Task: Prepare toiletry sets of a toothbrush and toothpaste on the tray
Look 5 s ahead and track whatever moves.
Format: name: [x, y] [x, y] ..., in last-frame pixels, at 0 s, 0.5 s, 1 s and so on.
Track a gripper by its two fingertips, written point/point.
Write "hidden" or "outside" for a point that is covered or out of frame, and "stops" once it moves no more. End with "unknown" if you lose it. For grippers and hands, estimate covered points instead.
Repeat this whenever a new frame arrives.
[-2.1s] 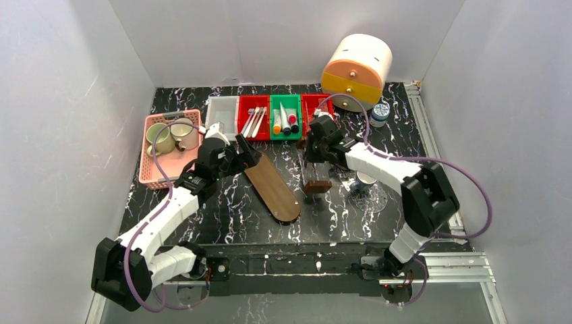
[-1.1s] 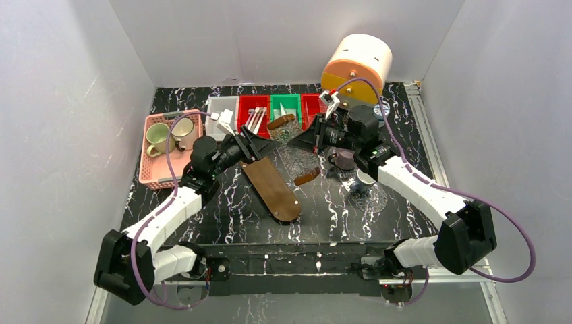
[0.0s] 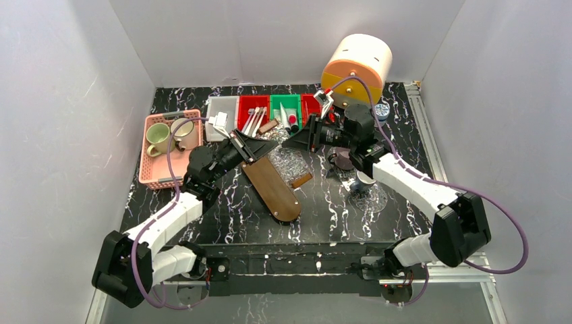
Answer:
clear toothbrush holder with brown wooden ends: [285, 154] [279, 149] [275, 153] [274, 154] [274, 152] [281, 145] [306, 123] [370, 109] [389, 133] [385, 146] [381, 149]
robot's left gripper: [278, 142]/[278, 142] [270, 139]/[270, 139] [268, 142]/[268, 141] [267, 143]/[267, 142] [264, 144]/[266, 141] [249, 148]/[258, 139] [213, 140]/[234, 132] [184, 147]/[215, 142] [182, 153]/[213, 150] stops
robot's right gripper: [282, 143]/[285, 142] [293, 146]/[302, 140] [287, 158]/[297, 148] [285, 158]/[293, 149] [285, 156]/[290, 150] [290, 149]/[294, 143] [320, 124]/[325, 119] [384, 115]/[391, 112] [398, 137]/[404, 134] [393, 149]/[397, 146] [386, 153]/[389, 151]

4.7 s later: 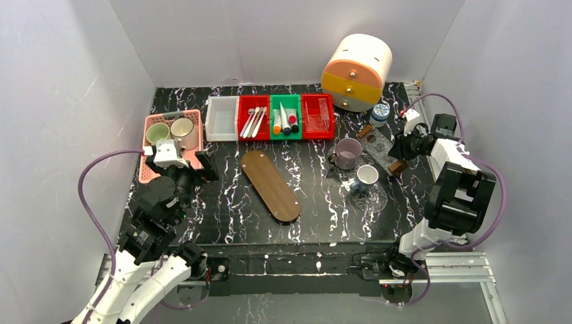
robot's right gripper: [389, 152]/[393, 150] [387, 153]/[390, 151] [390, 152]/[399, 148] [384, 129]/[396, 123] [378, 127]/[390, 122] [376, 131]/[387, 126] [374, 142]/[384, 138] [378, 144]/[385, 142] [375, 146]/[381, 144] [370, 147]/[382, 144] [380, 131]/[400, 128]

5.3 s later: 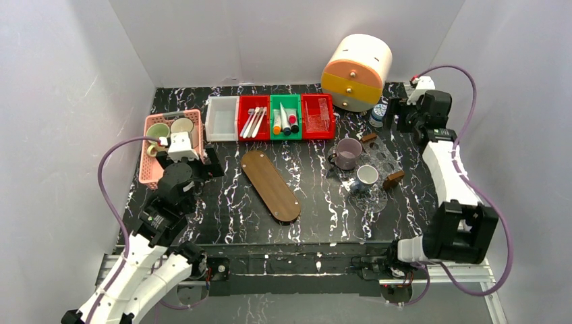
white toothpaste tube with red cap: [291, 115] [291, 115] [291, 115] [291, 115] [291, 115] hidden hidden hidden [295, 121] [292, 124] [280, 127]
robot's left gripper: [186, 155]/[217, 151] [188, 156]/[218, 151] [211, 147]/[239, 143] [238, 147]/[262, 142] [230, 157]/[254, 147] [226, 158]/[250, 148] [227, 159]/[251, 149] [234, 159]/[256, 147] [255, 154]/[268, 137] [275, 151]/[284, 132] [283, 141]/[287, 126]
robot's right gripper: [383, 118]/[407, 118] [373, 120]/[394, 126] [372, 119]/[391, 124] [343, 129]/[362, 131] [301, 124]/[320, 122] [289, 121]/[303, 120] [291, 117]/[299, 116] [294, 121]/[302, 120] [301, 130]/[308, 130] [295, 134]/[303, 133] [285, 140]/[293, 137]

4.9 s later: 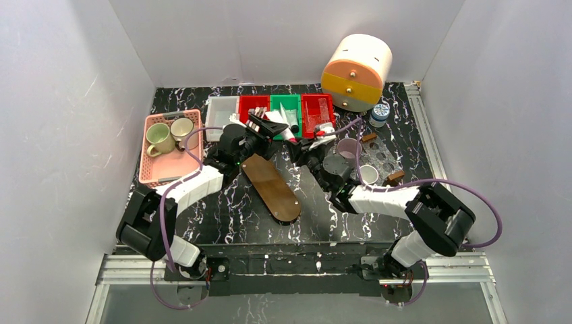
white toothpaste tube with red cap: [282, 127] [276, 128] [270, 129] [269, 134] [279, 140] [287, 153] [286, 157] [290, 153] [319, 141] [358, 135] [379, 134]
robot's left gripper: [282, 142]/[287, 126] [288, 140]/[290, 133] [285, 141]/[287, 137] [277, 150]/[282, 149] [282, 156]/[285, 158] [288, 169]/[289, 173] [289, 173]/[290, 177] [278, 164]/[285, 179] [228, 141]/[255, 151] [195, 141]/[226, 139] [187, 143]/[218, 138]
robot's right gripper: [287, 139]/[294, 137] [281, 143]/[289, 139] [281, 148]/[291, 143] [291, 157]/[306, 146] [299, 147]/[311, 134] [292, 153]/[297, 140] [290, 149]/[290, 146] [294, 145]/[294, 145] [323, 125]/[323, 125] [363, 121]/[363, 121] [390, 122]/[390, 122]

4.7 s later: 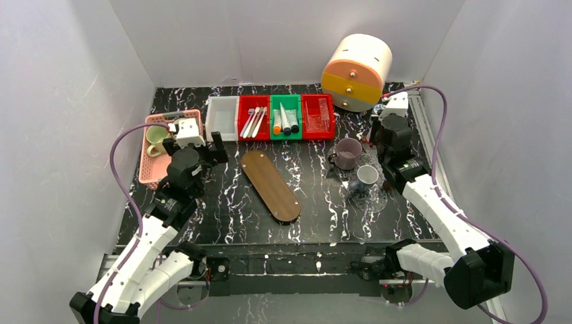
robot's right gripper: [379, 122]/[379, 122] [393, 125]/[393, 125] [388, 130]/[388, 130] [386, 130]/[386, 130] [382, 137]/[382, 137] [379, 136]/[379, 136] [372, 134]/[384, 135] [368, 127]/[391, 130] [345, 110]/[369, 111] [296, 123]/[315, 121] [285, 130]/[298, 128]

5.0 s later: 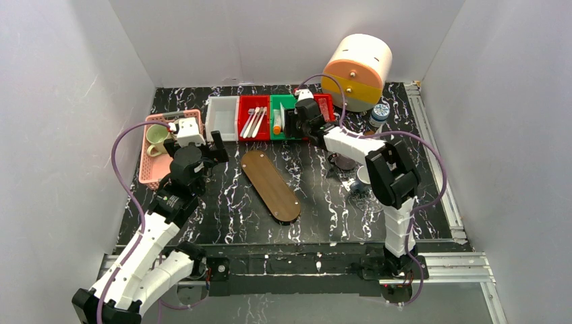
robot's left gripper: [189, 145]/[220, 139] [189, 145]/[220, 139] [189, 145]/[220, 139] [190, 145]/[220, 139] [189, 145]/[219, 139] [189, 144]/[219, 139] [188, 144]/[219, 139] [188, 145]/[218, 139] [188, 145]/[218, 139] [190, 144]/[220, 139] [212, 148]/[238, 141]
robot's right gripper: [285, 130]/[297, 129] [281, 130]/[291, 129] [280, 131]/[288, 130] [279, 123]/[290, 122] [277, 122]/[288, 121] [281, 122]/[287, 122] [283, 127]/[288, 127] [280, 127]/[288, 126] [279, 126]/[287, 126] [283, 131]/[288, 131] [285, 131]/[289, 131]

